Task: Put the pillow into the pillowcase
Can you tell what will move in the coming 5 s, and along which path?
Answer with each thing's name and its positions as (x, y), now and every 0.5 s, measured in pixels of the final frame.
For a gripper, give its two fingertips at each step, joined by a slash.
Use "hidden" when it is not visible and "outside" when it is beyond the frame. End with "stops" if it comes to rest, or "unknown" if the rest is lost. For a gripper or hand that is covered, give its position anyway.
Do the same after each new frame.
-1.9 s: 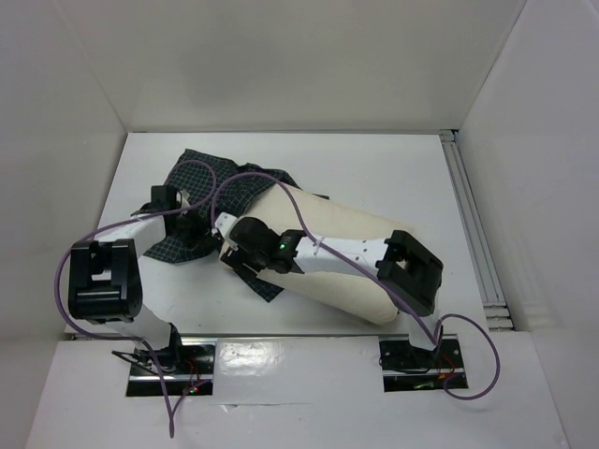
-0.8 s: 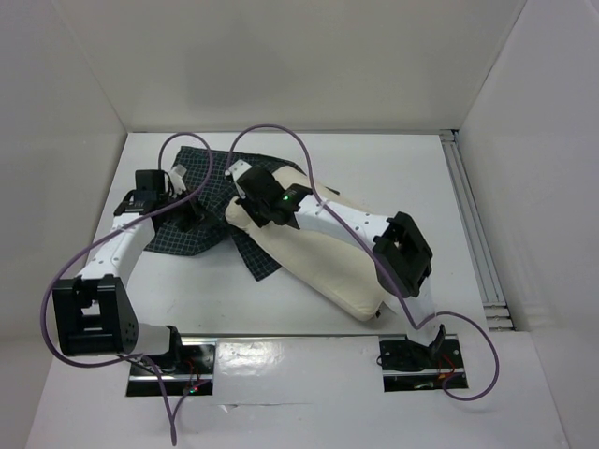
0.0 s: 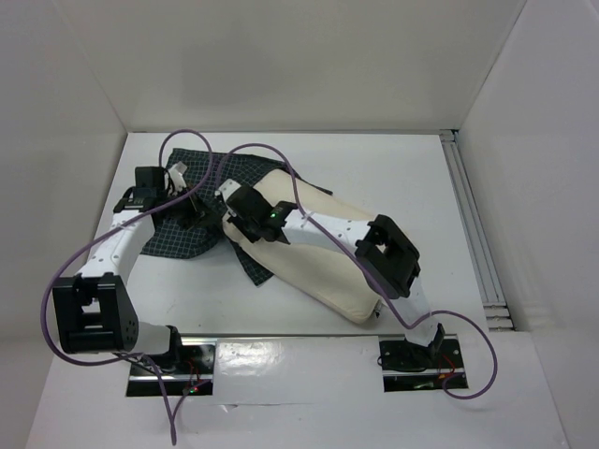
cream pillow: (314, 245) (314, 245) (314, 245) (314, 245) (315, 244) (315, 242) (315, 241) (315, 241) (315, 241) (315, 236) (314, 231)
robot's left gripper: (220, 219)/(220, 219) (208, 202)/(215, 196) (218, 212)/(229, 206) (226, 205)/(226, 205) (229, 196)/(229, 196) (218, 221)/(227, 215) (222, 227)/(229, 222) (220, 216)/(225, 213) (227, 212)/(227, 212) (233, 211)/(233, 211) (234, 208)/(234, 208)
robot's right gripper: (251, 229)/(251, 229) (251, 231)/(251, 231) (252, 231)/(252, 231) (252, 231)/(252, 231) (254, 228)/(254, 228) (255, 217)/(255, 217) (255, 217)/(255, 217) (255, 217)/(255, 217) (255, 216)/(255, 216) (257, 205)/(257, 205) (252, 205)/(252, 205)

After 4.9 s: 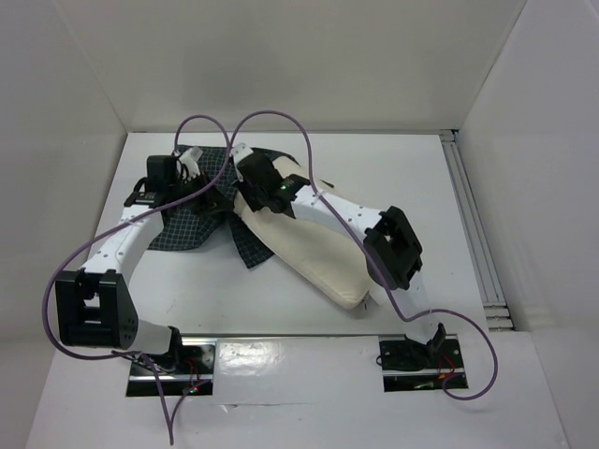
cream pillow: (314, 230) (314, 234) (309, 234) (309, 234) (309, 234) (309, 234) (308, 233) (299, 230) (299, 223) stops
robot's left gripper: (234, 205)/(234, 205) (236, 211)/(236, 211) (227, 198)/(234, 195) (237, 186)/(253, 183) (247, 168)/(265, 168) (259, 159)/(273, 160) (274, 161)/(274, 161) (298, 171)/(298, 171) (271, 150)/(286, 151) (239, 164)/(262, 166) (250, 165)/(254, 166)
robot's right gripper: (251, 198)/(251, 198) (254, 209)/(254, 209) (249, 203)/(268, 194) (353, 179)/(380, 188) (374, 218)/(398, 235) (366, 226)/(389, 243) (365, 226)/(386, 241) (359, 224)/(359, 224) (359, 196)/(359, 196) (358, 217)/(358, 217) (357, 218)/(357, 218)

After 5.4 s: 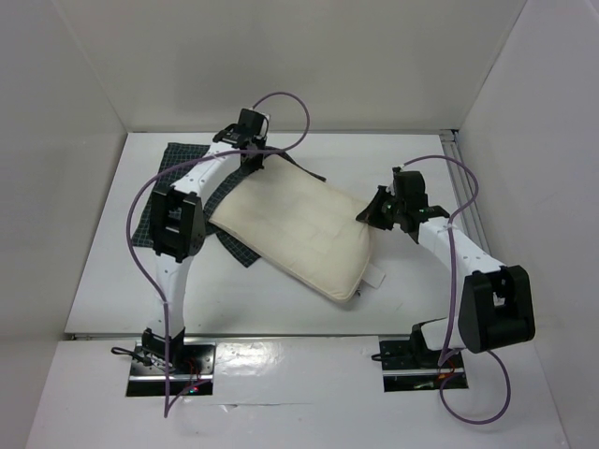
cream pillow: (296, 226) (295, 221) (302, 225) (302, 232) (301, 234) (301, 234) (301, 234) (302, 233) (303, 231) (304, 229) (302, 207)
dark checked pillowcase: (207, 195) (221, 184) (235, 181) (239, 176) (239, 173) (239, 172) (239, 172) (237, 172) (236, 171) (235, 170) (223, 173)
robot's left gripper: (256, 168)/(256, 168) (288, 175)/(288, 175) (299, 167)/(299, 167) (291, 166)/(307, 168) (233, 155)/(237, 154) (203, 236)/(218, 222) (211, 238)/(221, 226) (222, 231)/(230, 223) (231, 223)/(231, 223) (241, 225)/(241, 225) (247, 214)/(247, 214)
robot's right gripper: (357, 218)/(357, 218) (350, 202)/(350, 202) (357, 196)/(357, 196) (350, 232)/(373, 242) (348, 175)/(377, 180) (243, 230)/(267, 211) (259, 218)/(260, 218) (259, 210)/(259, 210) (263, 202)/(263, 202) (261, 201)/(261, 201) (257, 178)/(257, 178)

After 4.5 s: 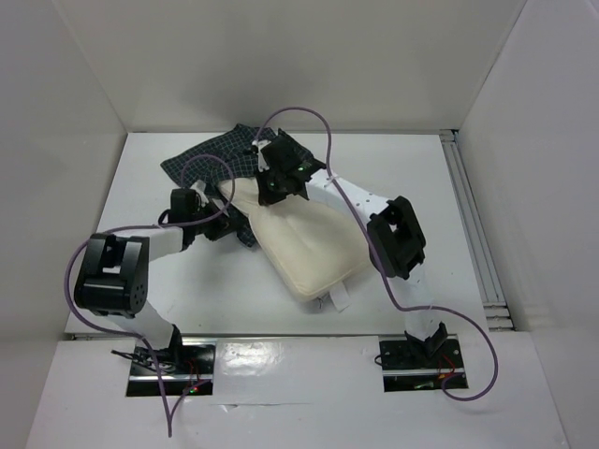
cream pillow: (304, 230) (302, 208) (303, 201) (305, 207) (307, 211) (306, 203) (302, 192) (302, 204) (300, 209) stops
dark checked pillowcase: (235, 170) (224, 173) (220, 173) (223, 170) (225, 168) (225, 166) (214, 174) (207, 187) (204, 192) stops
robot's left gripper: (240, 226)/(240, 226) (247, 213)/(247, 213) (227, 222)/(235, 215) (215, 230)/(229, 218) (226, 211)/(240, 202) (239, 201)/(239, 201) (252, 184)/(252, 184) (245, 226)/(250, 223) (218, 177)/(234, 174) (212, 198)/(231, 196) (216, 205)/(235, 205)
robot's right gripper: (261, 202)/(261, 202) (256, 179)/(256, 179) (266, 184)/(266, 184) (267, 186)/(267, 186) (266, 185)/(266, 185) (265, 184)/(265, 184) (262, 166)/(262, 166) (256, 207)/(256, 207) (253, 209)/(258, 208) (294, 188)/(316, 189) (354, 214)/(371, 226)

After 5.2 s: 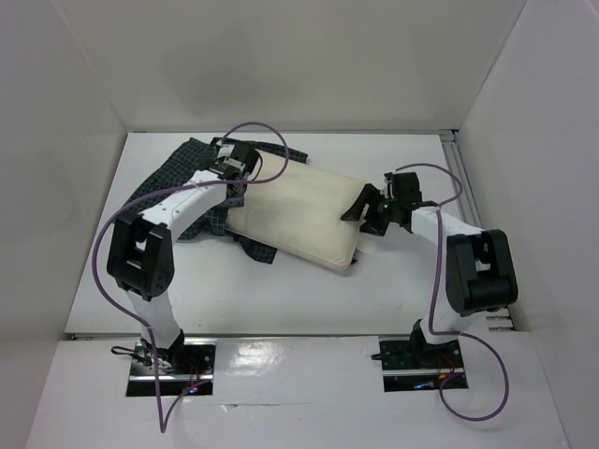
dark checked pillowcase: (203, 192) (198, 190) (222, 198) (208, 182) (208, 183) (206, 183) (206, 183) (206, 183) (218, 178) (236, 171) (255, 164)
robot's left gripper: (212, 204)/(228, 204) (226, 205)/(226, 205) (269, 174)/(269, 174) (251, 193)/(271, 193) (256, 157)/(275, 156) (261, 147)/(276, 148) (260, 154)/(274, 156) (260, 156)/(276, 158) (268, 158)/(268, 158) (271, 159)/(271, 159) (302, 151)/(302, 151)
robot's right gripper: (342, 217)/(357, 228) (334, 221)/(334, 221) (328, 194)/(328, 194) (333, 226)/(333, 226) (328, 246)/(349, 247) (333, 241)/(355, 244) (346, 228)/(367, 236) (350, 225)/(370, 234) (341, 225)/(358, 233) (339, 222)/(339, 222) (334, 200)/(334, 200)

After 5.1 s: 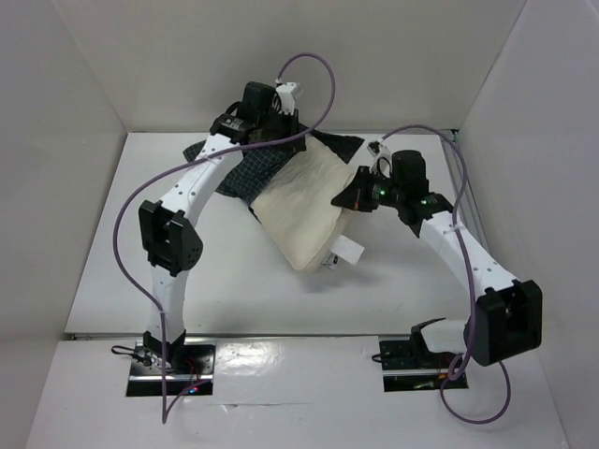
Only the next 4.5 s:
cream pillow: (303, 200) (297, 215) (291, 230) (285, 243) (285, 239) (271, 204) (271, 180) (275, 183) (273, 190) (282, 213)
dark checked pillowcase: (259, 162) (263, 161) (266, 161) (269, 161) (268, 159) (315, 152) (358, 184) (363, 216) (369, 218) (378, 211)
robot's left gripper: (307, 150)/(307, 150) (306, 178)/(316, 179) (306, 184)/(323, 188) (305, 211)/(328, 217) (312, 211)/(312, 211) (297, 174)/(297, 174) (278, 163)/(278, 163) (278, 173)/(278, 173) (286, 178)/(286, 178) (269, 172)/(288, 168)
robot's right gripper: (332, 201)/(332, 201) (301, 263)/(321, 261) (358, 187)/(359, 187) (349, 186)/(368, 191) (342, 184)/(342, 184) (319, 165)/(319, 165) (300, 231)/(300, 231) (281, 211)/(281, 211) (282, 227)/(283, 227) (313, 227)/(334, 224)

